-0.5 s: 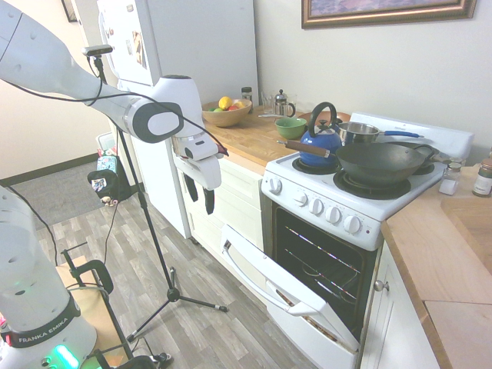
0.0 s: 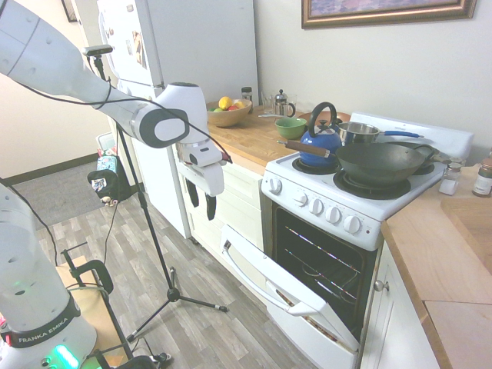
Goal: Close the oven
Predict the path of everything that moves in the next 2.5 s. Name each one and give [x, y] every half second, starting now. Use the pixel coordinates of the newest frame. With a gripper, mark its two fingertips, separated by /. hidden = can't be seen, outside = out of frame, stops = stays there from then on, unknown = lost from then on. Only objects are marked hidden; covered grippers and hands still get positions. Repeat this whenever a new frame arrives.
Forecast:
white oven door: [289, 293] [289, 293] [289, 293] [292, 291] [299, 285] [309, 278]
gripper: [212, 218]/[199, 206] [221, 253]/[209, 239] [240, 273]/[226, 259] [257, 275]/[243, 261] [266, 254]/[251, 244] [276, 229]/[260, 221]

